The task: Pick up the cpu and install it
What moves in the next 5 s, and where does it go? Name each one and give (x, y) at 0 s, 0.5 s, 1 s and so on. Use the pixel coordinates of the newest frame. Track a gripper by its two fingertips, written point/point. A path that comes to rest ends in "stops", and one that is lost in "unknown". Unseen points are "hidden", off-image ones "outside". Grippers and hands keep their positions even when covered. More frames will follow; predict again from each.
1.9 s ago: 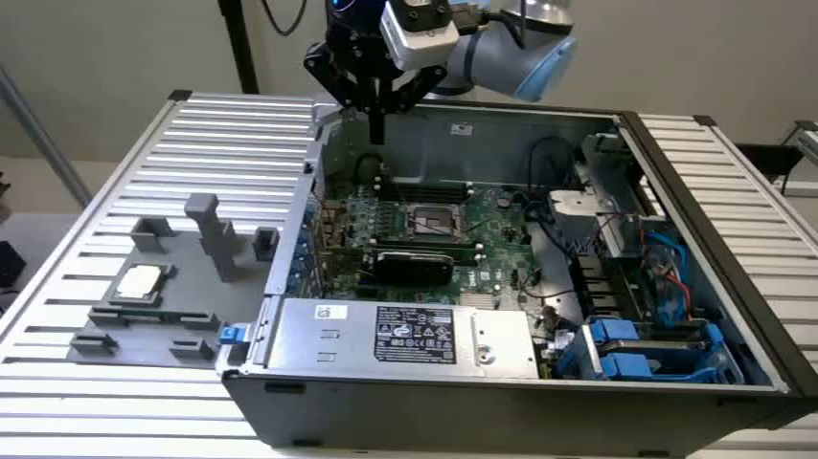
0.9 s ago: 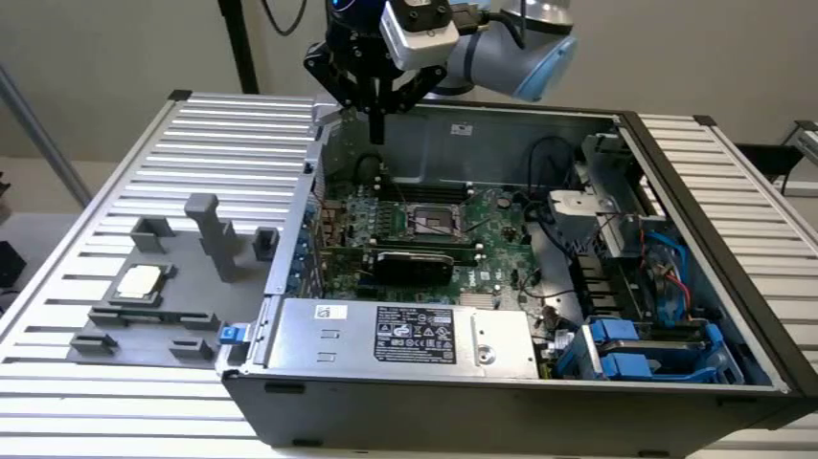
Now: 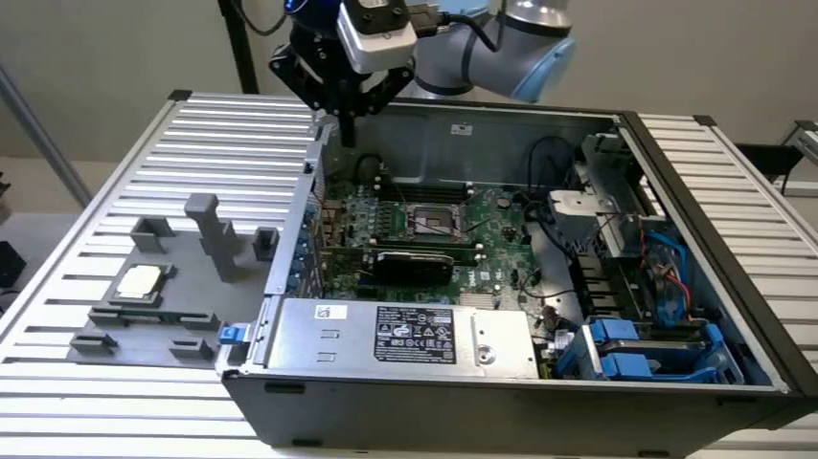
gripper: (356, 144)/(355, 143) (333, 146)/(332, 146) (310, 147)/(310, 147) (287, 148)/(287, 148) (265, 148)/(264, 148) (242, 149)/(241, 149) (219, 150)/(218, 150) (196, 151)/(196, 151) (174, 152)/(173, 152) (152, 154)/(152, 154) (130, 156)/(130, 156)

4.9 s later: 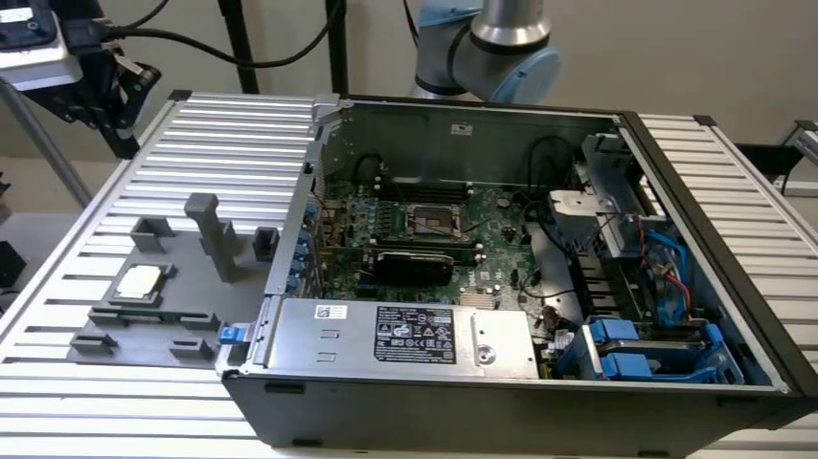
gripper: (135, 156)/(134, 155) (113, 158)/(112, 158) (91, 159)/(91, 159) (69, 160)/(69, 160) (66, 160)/(65, 160) (66, 160)/(65, 160) (68, 160)/(64, 160) (77, 161)/(54, 159) (86, 160)/(43, 157) (95, 163)/(36, 158) (106, 169)/(42, 164)

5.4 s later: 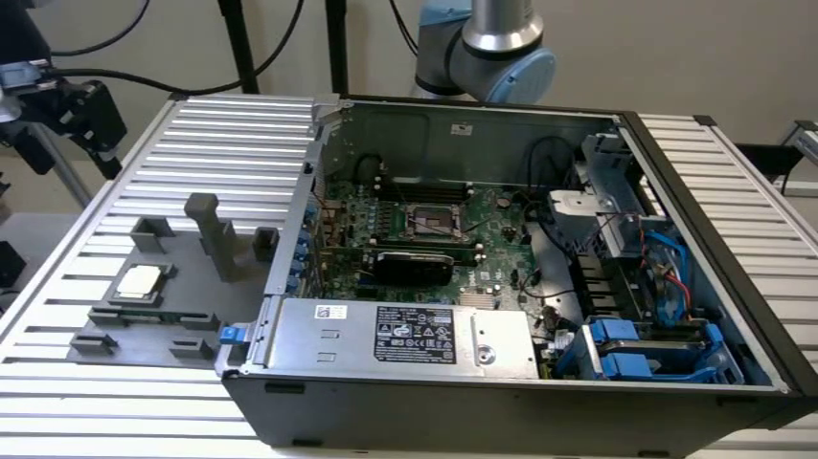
gripper: (113, 175)/(50, 171) (120, 185)/(57, 181) (124, 197)/(61, 192) (125, 209)/(63, 205) (128, 220)/(66, 216) (132, 229)/(70, 225) (135, 236)/(74, 231) (138, 241)/(79, 237) (142, 247)/(83, 242) (145, 252)/(86, 247) (150, 256)/(87, 251)

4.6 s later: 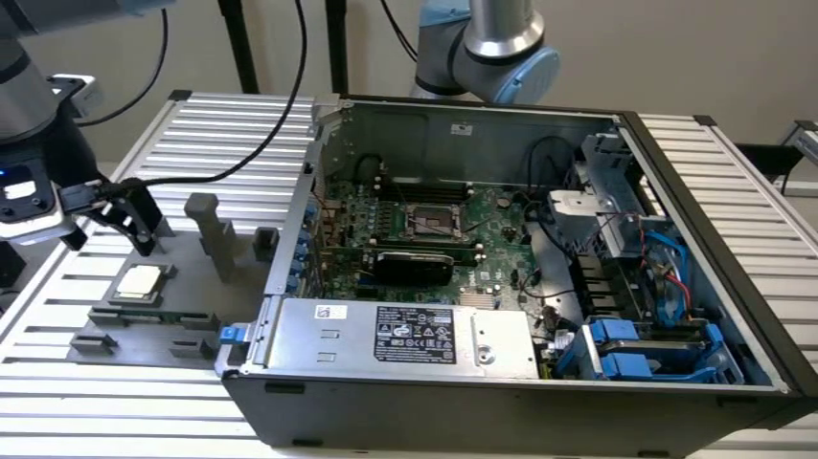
gripper: (147, 252)/(86, 248) (151, 257)/(88, 252) (154, 261)/(91, 256) (155, 264)/(94, 260) (157, 268)/(97, 263) (158, 271)/(99, 267) (161, 275)/(102, 270) (163, 279)/(105, 274) (164, 282)/(107, 277) stops

